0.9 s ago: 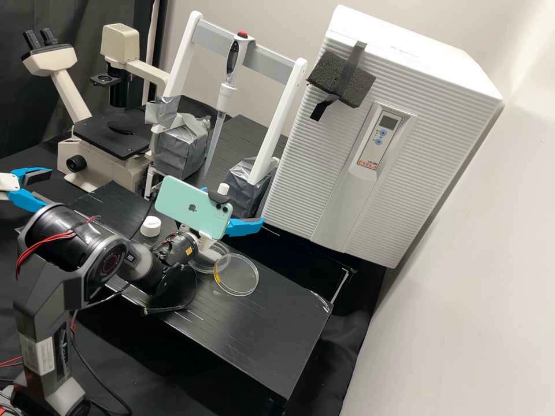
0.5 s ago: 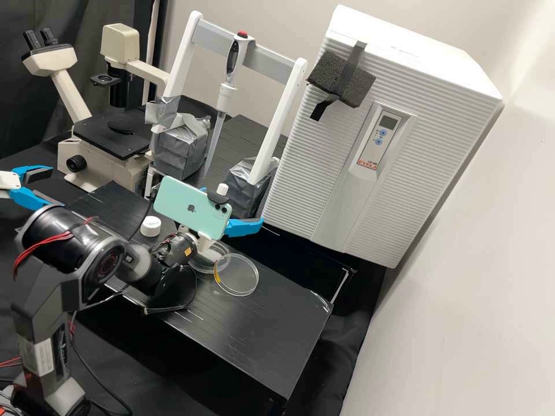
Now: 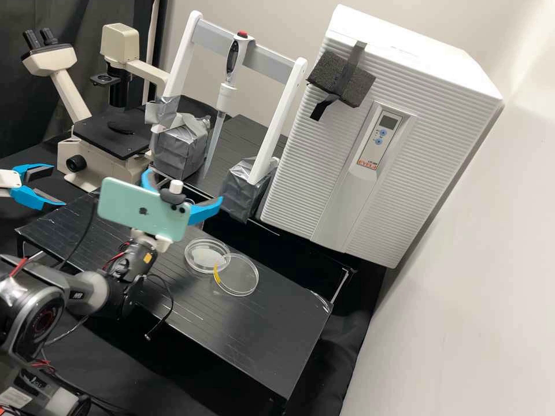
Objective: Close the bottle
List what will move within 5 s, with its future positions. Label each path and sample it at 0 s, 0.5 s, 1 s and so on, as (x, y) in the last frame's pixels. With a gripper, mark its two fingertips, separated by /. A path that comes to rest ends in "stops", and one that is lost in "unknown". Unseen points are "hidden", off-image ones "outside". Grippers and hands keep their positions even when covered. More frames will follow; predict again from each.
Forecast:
robot's right gripper: (227, 203)/(148, 172) (190, 219)/(106, 196) (190, 234)/(107, 209) (162, 219)/(135, 212) (160, 213)/(133, 205) (163, 217)/(137, 210) (164, 215)/(137, 208) (186, 182)/(160, 174) (188, 181)/(163, 175) (196, 188)/(172, 182) (200, 192)/(177, 186)

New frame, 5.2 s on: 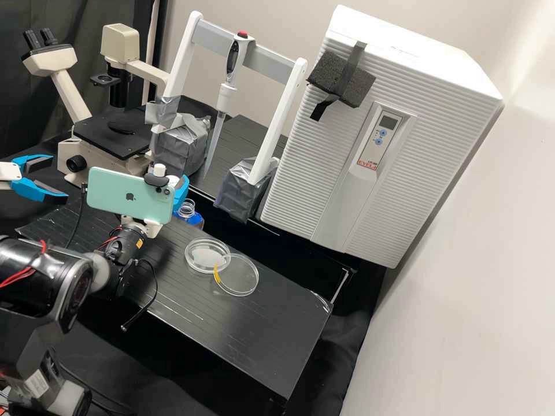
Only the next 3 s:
white bottle cap: (172, 184) (175, 187) (176, 193) (181, 196) (185, 198) stops
robot's right gripper: (185, 179)/(160, 171) (188, 185)/(164, 178) (199, 188)/(175, 182) (200, 193)/(177, 187) (221, 205)/(148, 185) (222, 204)/(148, 183) (215, 190)/(135, 163)

